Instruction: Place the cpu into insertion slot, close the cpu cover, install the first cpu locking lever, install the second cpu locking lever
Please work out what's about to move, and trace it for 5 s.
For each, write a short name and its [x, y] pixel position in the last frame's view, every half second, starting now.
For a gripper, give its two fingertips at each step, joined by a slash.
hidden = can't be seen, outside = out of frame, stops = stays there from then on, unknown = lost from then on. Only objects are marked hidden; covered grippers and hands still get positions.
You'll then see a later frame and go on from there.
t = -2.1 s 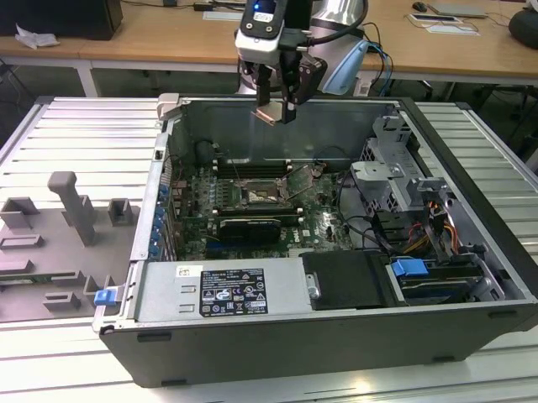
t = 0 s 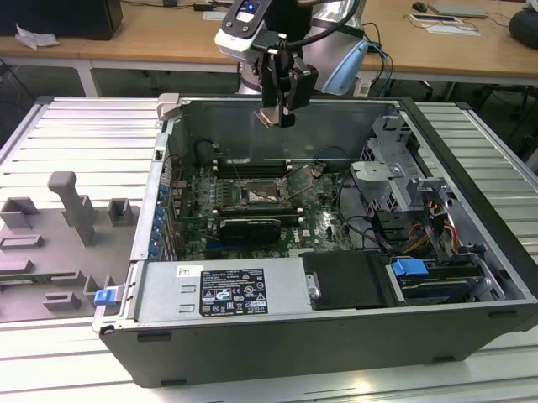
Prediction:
square silver CPU chip: [274, 116] [275, 117] [275, 118] [276, 119] [277, 120] [277, 124] [277, 132] [276, 133] [276, 136] [275, 142] [274, 147]
gripper: [284, 127]/[270, 111] [284, 128]/[271, 111] [284, 129]/[273, 112] [283, 130]/[273, 112] [282, 132]/[275, 114] [281, 137]/[275, 119] [280, 143]/[274, 125] [280, 146]/[274, 128] [280, 148]/[274, 130] [278, 154]/[274, 136] [276, 159]/[274, 141]

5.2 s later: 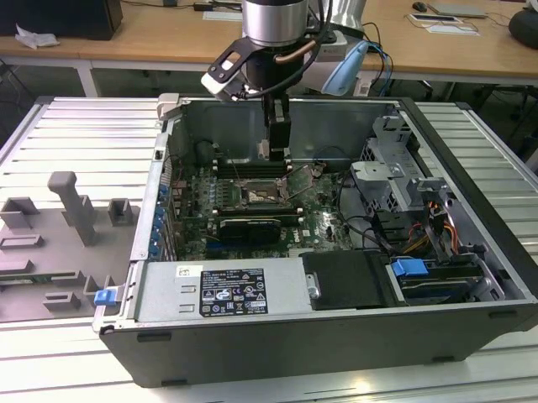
square silver CPU chip: [274, 149] [273, 154] [272, 160] [270, 164] [270, 169] [269, 173] [268, 178] [268, 182] [267, 186] stops
gripper: [276, 162]/[273, 144] [274, 167]/[271, 149] [273, 171]/[270, 153] [273, 176]/[270, 158] [272, 181]/[269, 163] [271, 186]/[268, 168] [270, 190]/[267, 172] [269, 193]/[266, 176] [268, 196]/[265, 179] stops

